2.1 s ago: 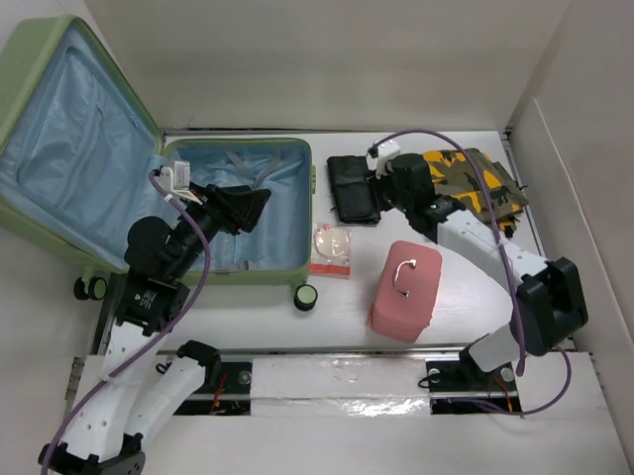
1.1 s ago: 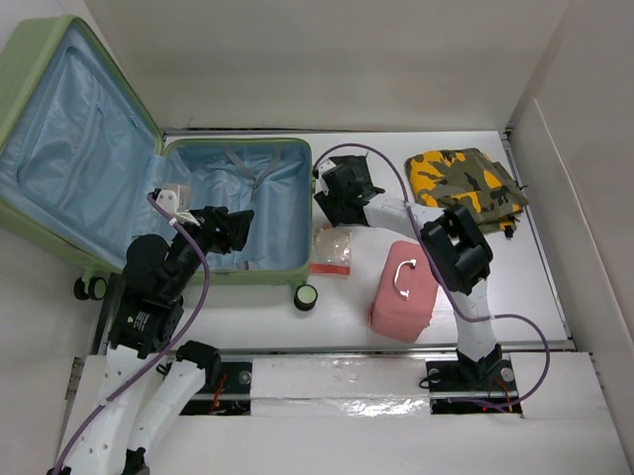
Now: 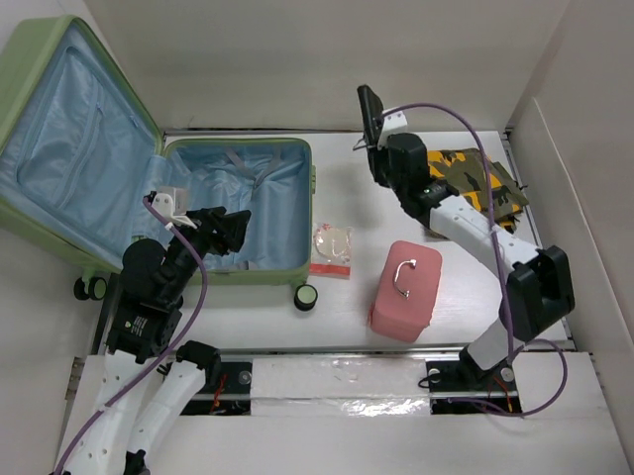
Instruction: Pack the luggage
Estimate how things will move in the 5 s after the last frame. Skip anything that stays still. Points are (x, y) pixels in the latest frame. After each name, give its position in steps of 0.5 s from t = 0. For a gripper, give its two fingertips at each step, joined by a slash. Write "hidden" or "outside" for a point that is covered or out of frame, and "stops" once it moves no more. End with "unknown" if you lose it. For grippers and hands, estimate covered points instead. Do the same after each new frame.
flat black pouch: (372, 123) (230, 142) (215, 228) stops
clear packet with red strip: (331, 250) (331, 250) (331, 250) (331, 255) (331, 260) (332, 252) (344, 208) (252, 207) (238, 249) stops
robot's left gripper: (227, 206)/(248, 209) (221, 207)/(242, 208) (219, 207)/(240, 208) (219, 207)/(240, 208) (218, 207)/(239, 209) stops
robot's right gripper: (376, 157)/(376, 157) (254, 166)/(271, 150) (345, 192)/(347, 191) (339, 229)/(352, 222) (340, 233)/(350, 228) (343, 236)/(344, 236) (361, 186)/(361, 186) (274, 175)/(281, 168) (358, 209)/(358, 209) (400, 270)/(411, 267) (392, 273)/(392, 273)

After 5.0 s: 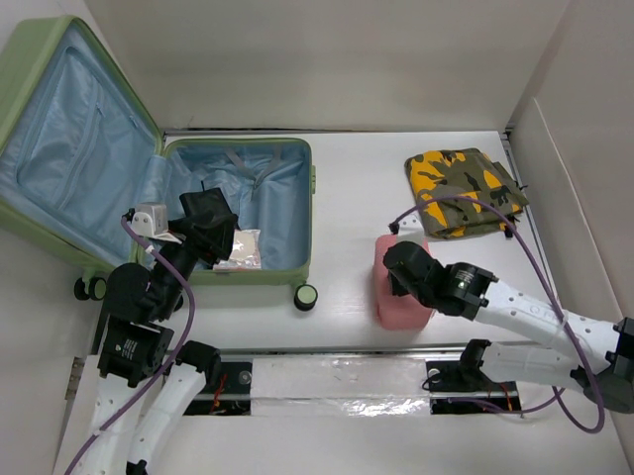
pink case with handle: (402, 282) (397, 267) (367, 237) (295, 215) (253, 198) (270, 192) stops
green and yellow camouflage garment: (466, 192) (466, 192) (466, 192) (466, 192) (466, 192) (466, 192) (467, 191) (469, 190) (439, 199) (429, 201) (429, 201)
robot's left gripper: (215, 209)/(235, 212) (215, 209)/(235, 212) (216, 209)/(236, 212) (216, 209)/(236, 212) (208, 209)/(228, 210) (208, 209)/(228, 211) (209, 210)/(229, 211) (208, 210)/(228, 212) (262, 200)/(263, 200) (373, 175)/(374, 175) (361, 218)/(391, 211)
robot's right gripper: (392, 274)/(392, 274) (401, 253)/(401, 253) (375, 221)/(375, 221) (285, 150)/(285, 150) (214, 222)/(228, 206) (396, 133)/(397, 133) (413, 212)/(438, 207) (435, 198)/(435, 198) (376, 216)/(398, 210) (458, 188)/(458, 188) (450, 202)/(468, 202)

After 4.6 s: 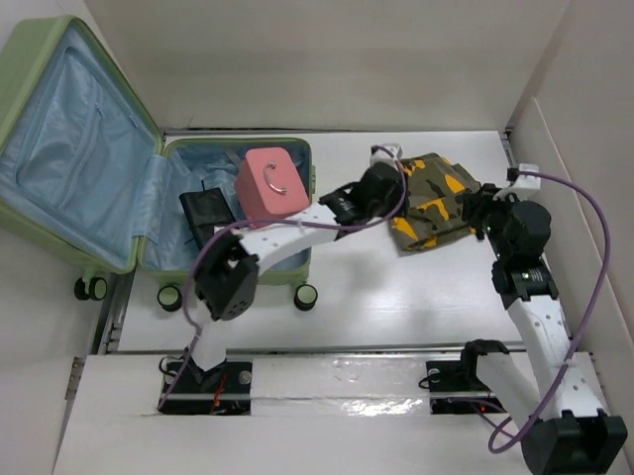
pink case with handle: (271, 192) (271, 192) (271, 192) (271, 192) (271, 192) (266, 195) (256, 197) stops
green and yellow camouflage garment: (429, 201) (429, 201) (433, 201) (434, 202) (358, 178) (233, 159) (207, 190) (203, 197) stops
robot's left gripper: (391, 201)/(405, 202) (367, 209)/(397, 199) (387, 206)/(404, 200) (405, 203)/(406, 202) (345, 148)/(347, 148) (186, 164)/(187, 162) (188, 239)/(196, 228) (167, 202)/(179, 191) (78, 248)/(86, 224) (65, 259)/(73, 236) (46, 239)/(47, 236)
robot's right gripper: (463, 192)/(473, 193) (445, 203)/(463, 202) (442, 202)/(460, 200) (438, 203)/(454, 200) (437, 205)/(454, 202) (436, 205)/(453, 202) (433, 206)/(450, 202) (439, 205)/(442, 204) (432, 207)/(435, 206) (424, 212)/(428, 210) (424, 212)/(428, 210)

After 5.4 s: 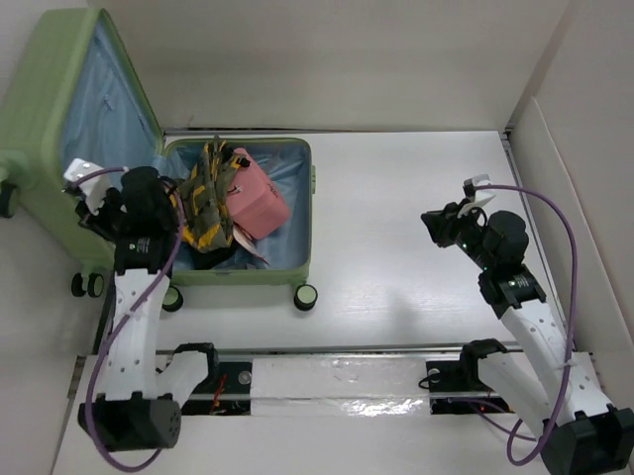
green hard-shell suitcase: (157, 175) (198, 176) (228, 194) (232, 194) (231, 194) (238, 195) (292, 203) (297, 205) (294, 203) (296, 196) (320, 186)
robot's left gripper: (82, 220)/(84, 218) (163, 206)/(170, 205) (252, 218)/(269, 229) (167, 120)/(171, 118) (119, 165)/(122, 162) (146, 191)/(147, 190) (208, 220)/(209, 219) (228, 249)/(229, 248) (224, 256)/(225, 256) (242, 254)/(243, 254) (317, 274)/(318, 273)
robot's right gripper: (422, 214)/(426, 212) (420, 215)/(425, 214) (422, 214)/(425, 213) (405, 221)/(405, 221) (400, 220)/(400, 220) (404, 218)/(404, 218) (424, 212)/(424, 212) (390, 172)/(390, 172) (348, 147)/(348, 147) (406, 133)/(423, 129) (447, 200)/(447, 200)

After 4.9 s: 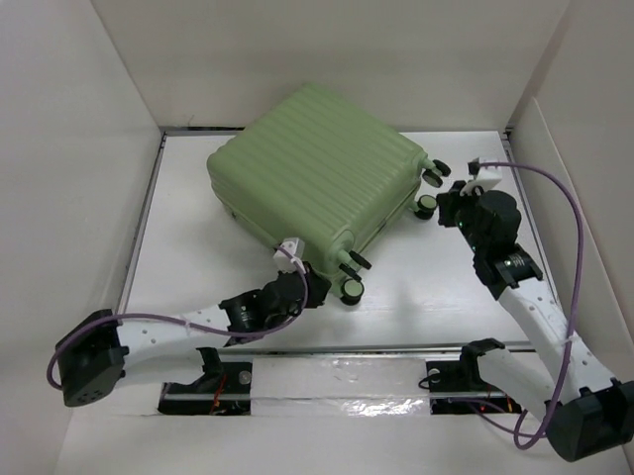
green hard-shell suitcase: (320, 186) (320, 186) (320, 186) (320, 186) (323, 190) (326, 197) (324, 210) (326, 209) (329, 208) (335, 204) (335, 204)
robot's left gripper: (327, 280)/(328, 280) (245, 159)/(247, 158) (193, 123)/(195, 121) (229, 155)/(230, 153) (237, 193)/(238, 192) (254, 247)/(254, 246) (280, 290)/(281, 290) (278, 285)/(281, 284) (259, 247)/(264, 245) (237, 212)/(250, 203) (205, 132)/(214, 119)
robot's right gripper: (441, 192)/(441, 192) (438, 215)/(438, 215) (433, 218)/(433, 218) (417, 227)/(417, 227) (397, 214)/(397, 214) (387, 166)/(387, 166) (366, 147)/(385, 142) (396, 99)/(421, 93) (441, 217)/(441, 217) (437, 237)/(437, 237) (436, 239)/(436, 239)

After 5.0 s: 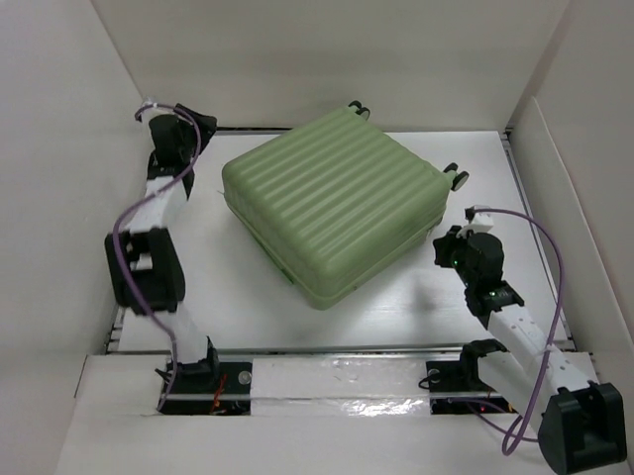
green hard-shell suitcase: (335, 204) (335, 204) (325, 206) (320, 208) (318, 209) (318, 209) (318, 209) (318, 209) (321, 208) (326, 202) (327, 201)
robot's left gripper: (205, 132)/(214, 119) (240, 164)/(247, 154) (229, 214)/(234, 204) (185, 162)/(192, 145) (234, 204)/(235, 204) (280, 178)/(281, 178) (335, 256)/(336, 257) (311, 311)/(315, 311) (315, 283)/(318, 283) (328, 273)/(330, 273) (344, 284)/(347, 285)
robot's right gripper: (436, 239)/(436, 239) (425, 234)/(425, 234) (412, 217)/(412, 217) (411, 207)/(426, 208) (395, 268)/(395, 268) (380, 293)/(383, 290) (381, 287)/(386, 283) (377, 286)/(384, 279) (376, 281)/(379, 277) (389, 269)/(389, 269) (389, 275)/(389, 275)

